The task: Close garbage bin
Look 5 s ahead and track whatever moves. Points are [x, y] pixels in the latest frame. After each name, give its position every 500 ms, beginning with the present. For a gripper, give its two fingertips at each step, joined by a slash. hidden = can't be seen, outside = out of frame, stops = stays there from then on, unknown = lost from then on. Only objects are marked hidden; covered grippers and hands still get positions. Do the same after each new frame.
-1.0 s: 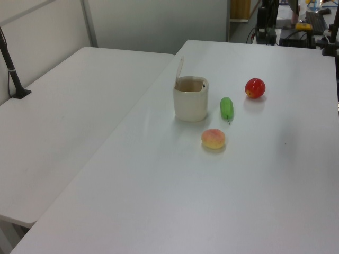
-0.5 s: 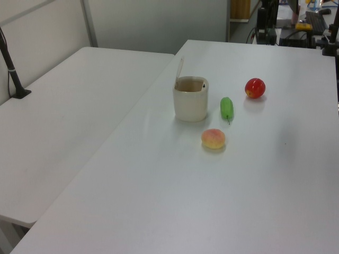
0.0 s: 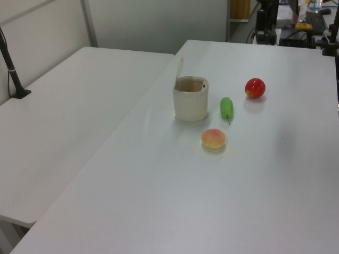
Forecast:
cream garbage bin lid: [180, 72] [180, 72] [180, 72] [180, 72] [180, 72] [180, 72] [180, 72] [182, 73] [187, 78] [190, 83] [190, 84]
gripper: [269, 30]/[262, 41] [265, 38]/[263, 42] [253, 45]/[253, 45] [224, 46]/[224, 46] [195, 41]/[195, 41] [178, 46]/[178, 46] [176, 53]/[175, 53] [181, 62]/[181, 62] [194, 72]/[194, 72] [200, 78]/[200, 78] [202, 83]/[201, 83]

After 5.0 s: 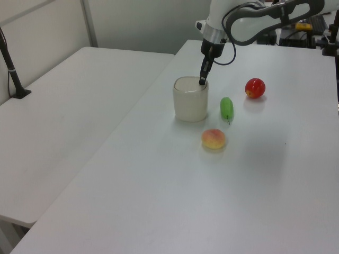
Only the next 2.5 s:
gripper: [202, 83]/[201, 83] [202, 84]/[202, 84] [201, 83]/[201, 83] [212, 71]/[212, 71] [240, 53]/[240, 53] [261, 45]/[261, 46]

